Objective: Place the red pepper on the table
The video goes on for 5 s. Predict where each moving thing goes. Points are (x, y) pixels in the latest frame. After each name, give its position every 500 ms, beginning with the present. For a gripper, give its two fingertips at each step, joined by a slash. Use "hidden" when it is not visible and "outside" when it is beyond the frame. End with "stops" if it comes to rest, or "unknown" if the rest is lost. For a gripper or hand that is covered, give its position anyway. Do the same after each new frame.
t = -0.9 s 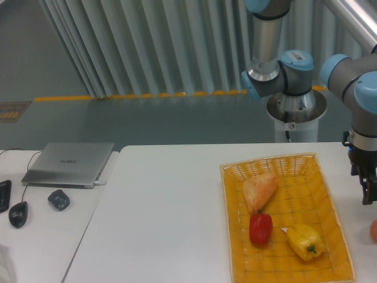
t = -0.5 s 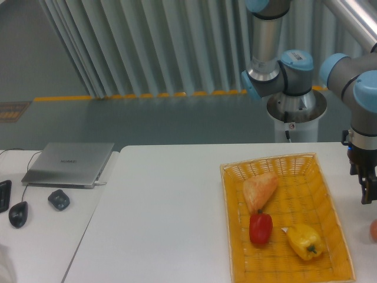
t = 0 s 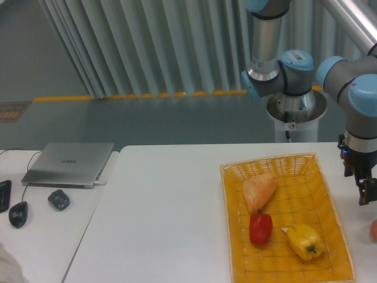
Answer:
red pepper: (260, 228) (260, 228) (260, 228) (260, 228) (260, 228) (260, 228) (260, 228) (262, 230) (265, 232) (266, 214) hidden
gripper: (365, 203)/(350, 177) (347, 202)/(321, 181) (303, 203)/(277, 186) (286, 216)/(257, 205) (288, 226)/(258, 215) (288, 226)/(258, 216) (277, 227)/(248, 216) (282, 232)/(253, 222) (276, 240)/(265, 235) (272, 223)/(261, 219) (318, 213)/(304, 209)

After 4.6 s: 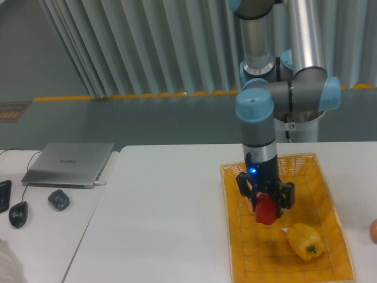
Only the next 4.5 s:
gripper: (271, 216)/(259, 213) (335, 211)/(321, 207) outside outside outside outside outside outside/(352, 181) (358, 199)/(343, 175) (362, 204)/(347, 179)

